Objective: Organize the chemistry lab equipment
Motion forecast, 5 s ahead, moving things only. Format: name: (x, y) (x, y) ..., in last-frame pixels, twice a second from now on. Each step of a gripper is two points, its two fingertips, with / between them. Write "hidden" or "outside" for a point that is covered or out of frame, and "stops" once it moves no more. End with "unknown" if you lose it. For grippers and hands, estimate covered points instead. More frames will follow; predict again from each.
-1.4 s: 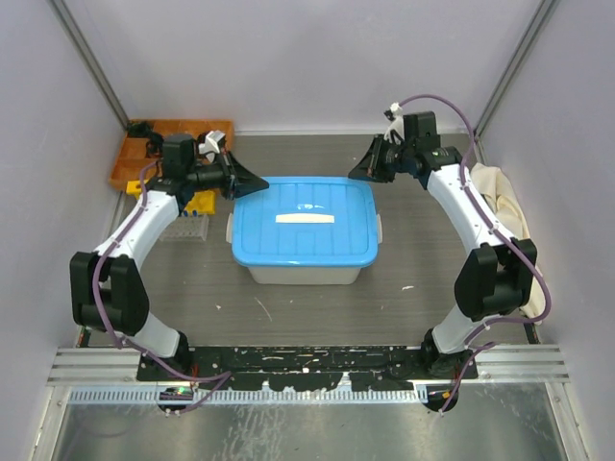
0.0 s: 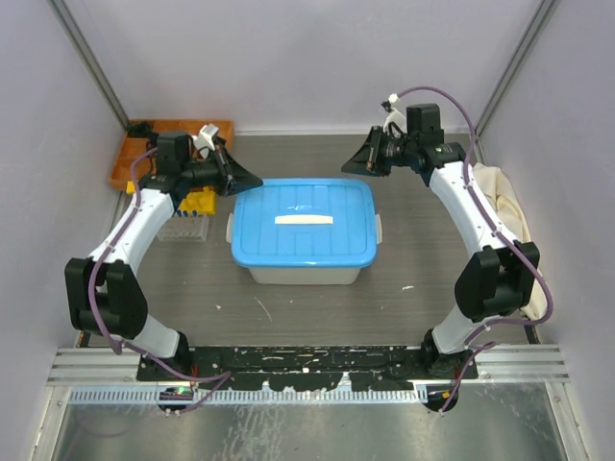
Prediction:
robot's left gripper: (262, 183)/(262, 182) (220, 198)/(224, 188) (219, 219)/(225, 203) (225, 226)/(230, 209) (230, 224)/(234, 208) (230, 225)/(235, 209) (233, 226)/(236, 211) (244, 226)/(246, 212) (240, 231)/(246, 218) stops
robot's right gripper: (343, 169)/(343, 169) (373, 186)/(377, 189) (374, 207)/(385, 221) (378, 214)/(385, 227) (374, 219)/(381, 233) (367, 223)/(374, 236) (365, 222)/(371, 235) (361, 222)/(367, 234) (358, 221)/(366, 232) (360, 221)/(369, 230) (361, 221)/(372, 229)

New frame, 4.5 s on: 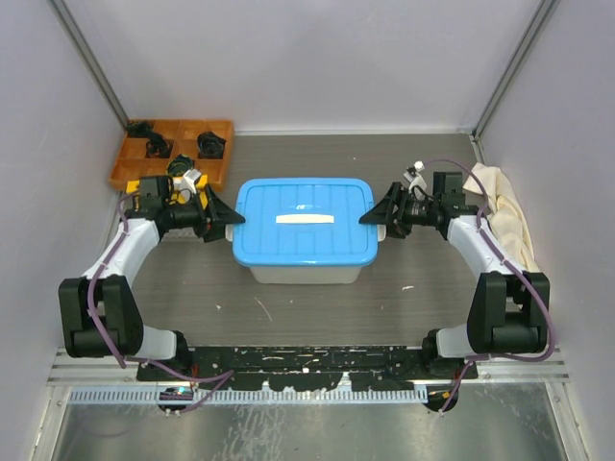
robot's left gripper: (237, 231)/(245, 219) (237, 226)/(247, 215) (238, 227)/(249, 218) (237, 228)/(248, 221) (236, 228)/(246, 223) (238, 226)/(248, 223) (235, 224)/(251, 222) (235, 205)/(258, 202) (224, 164)/(256, 156) (198, 141)/(230, 132) (150, 149)/(177, 133)
robot's right gripper: (360, 220)/(370, 230) (361, 221)/(372, 228) (362, 222)/(375, 229) (362, 223)/(374, 229) (361, 224)/(374, 228) (361, 224)/(374, 227) (358, 221)/(375, 224) (358, 207)/(378, 209) (372, 162)/(404, 164) (387, 133)/(422, 134) (420, 132)/(454, 136)

